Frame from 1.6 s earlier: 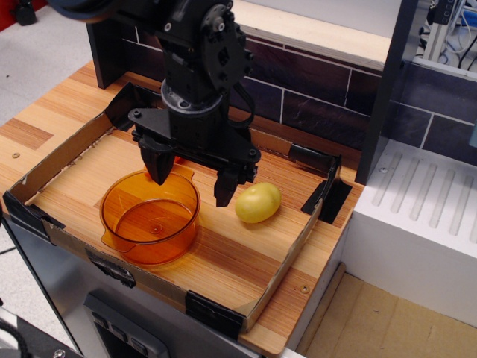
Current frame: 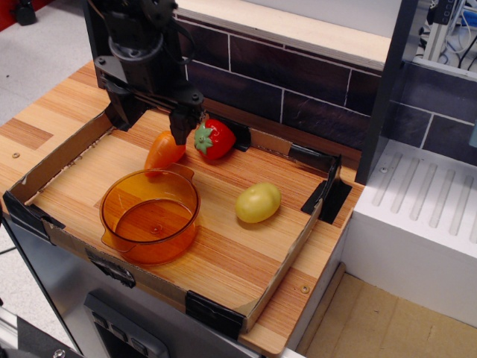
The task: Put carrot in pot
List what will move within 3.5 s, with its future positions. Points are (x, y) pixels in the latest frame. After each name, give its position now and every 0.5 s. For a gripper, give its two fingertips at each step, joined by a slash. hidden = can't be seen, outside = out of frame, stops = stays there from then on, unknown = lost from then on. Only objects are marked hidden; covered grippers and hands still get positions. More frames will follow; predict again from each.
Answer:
orange toy carrot: (164, 153) (164, 153) (157, 152) (151, 144) (141, 143) (139, 182) (155, 208) (170, 223)
black robot gripper: (127, 125)/(180, 144) (131, 141)/(179, 160) (133, 153)/(171, 168) (133, 150)/(166, 162) (122, 148)/(159, 165) (121, 184)/(158, 205) (121, 173)/(168, 195) (120, 151)/(179, 175)

